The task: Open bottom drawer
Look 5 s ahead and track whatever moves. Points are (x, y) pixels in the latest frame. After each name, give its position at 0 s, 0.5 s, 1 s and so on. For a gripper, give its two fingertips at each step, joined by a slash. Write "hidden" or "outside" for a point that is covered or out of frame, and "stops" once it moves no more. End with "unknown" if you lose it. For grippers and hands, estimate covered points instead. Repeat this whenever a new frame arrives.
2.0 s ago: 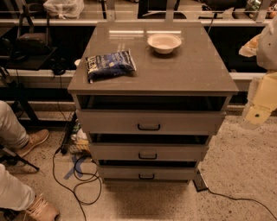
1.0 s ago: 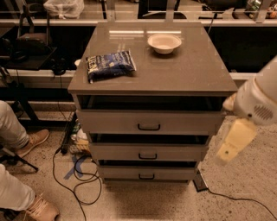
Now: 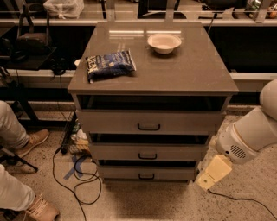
robot gripper: (210, 144)/(199, 187) (200, 147)/(192, 190) (189, 151)/(184, 193) (185, 155)/(182, 197) (180, 160)/(180, 202) (170, 170)/(177, 211) (164, 177)/(174, 218) (163, 174)/(170, 214) (161, 172)/(167, 211) (161, 169)/(165, 208) (160, 167)/(163, 205)

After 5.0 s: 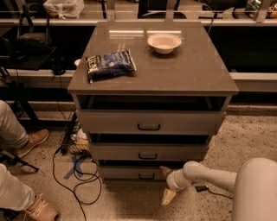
gray drawer with black handle: (146, 171) (146, 171) (146, 171) (146, 172) (146, 172) (146, 174) (146, 174) (146, 175) (146, 176) stops
robot gripper: (160, 167)/(163, 205) (158, 164)/(160, 200) (156, 162)/(157, 195) (155, 164)/(154, 186) (155, 164)/(154, 178) (155, 168)/(154, 180) (155, 170)/(154, 181) (155, 172)/(154, 184) (155, 174)/(154, 186) (156, 175)/(155, 187) (157, 179)/(155, 191)

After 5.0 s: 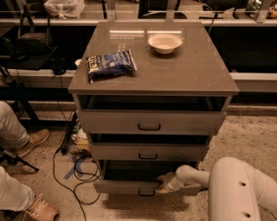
gray drawer with black handle: (146, 178) (146, 178) (146, 178) (146, 178) (146, 178) (146, 178) (146, 179) (146, 183) stops
robot gripper: (157, 179)/(155, 191) (157, 179)/(155, 191) (157, 179)/(155, 191) (158, 174)/(157, 198) (161, 174)/(159, 202) (164, 176)/(161, 206) (165, 179)/(161, 202) (165, 185)/(162, 202) (167, 189)/(163, 202) (167, 188)/(163, 205) (168, 186)/(163, 211)

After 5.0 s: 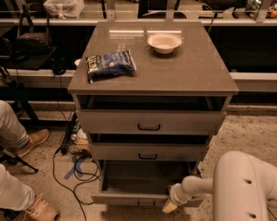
gray drawer with black handle: (146, 184) (146, 184) (146, 184) (146, 184) (146, 184) (146, 184) (146, 184) (146, 187) (146, 189) (146, 193) (146, 194)
robot gripper: (168, 186)/(163, 211) (169, 178)/(165, 213) (168, 174)/(163, 199) (165, 175)/(163, 185) (164, 176)/(163, 180) (168, 180)/(167, 183) (173, 185)/(171, 188) (174, 190)/(173, 194) (174, 193)/(173, 197) (173, 200)/(172, 203) (173, 201)/(172, 205)

